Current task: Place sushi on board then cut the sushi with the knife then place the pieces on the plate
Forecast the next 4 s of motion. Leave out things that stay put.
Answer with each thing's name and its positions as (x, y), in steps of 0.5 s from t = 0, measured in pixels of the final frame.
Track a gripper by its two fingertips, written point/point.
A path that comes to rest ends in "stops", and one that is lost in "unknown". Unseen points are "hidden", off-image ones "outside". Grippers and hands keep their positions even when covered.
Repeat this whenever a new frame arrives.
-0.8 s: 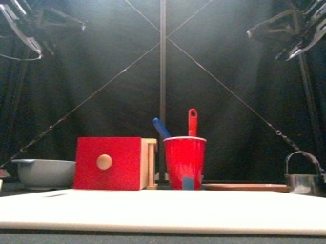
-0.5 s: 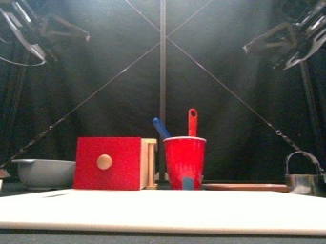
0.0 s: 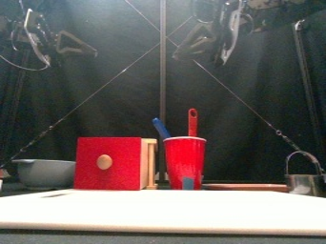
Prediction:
left gripper: (96, 54)/(95, 52) (94, 58)/(92, 56) (91, 62)/(90, 60) (90, 64)/(88, 63) stops
right gripper: (173, 56)/(176, 59) (148, 86)/(160, 91) (122, 116)/(145, 124) (106, 136)/(136, 145) (104, 142)/(135, 150) (100, 148)/(132, 155) (103, 150)/(125, 155) (105, 132)/(125, 136) (106, 117)/(125, 121)

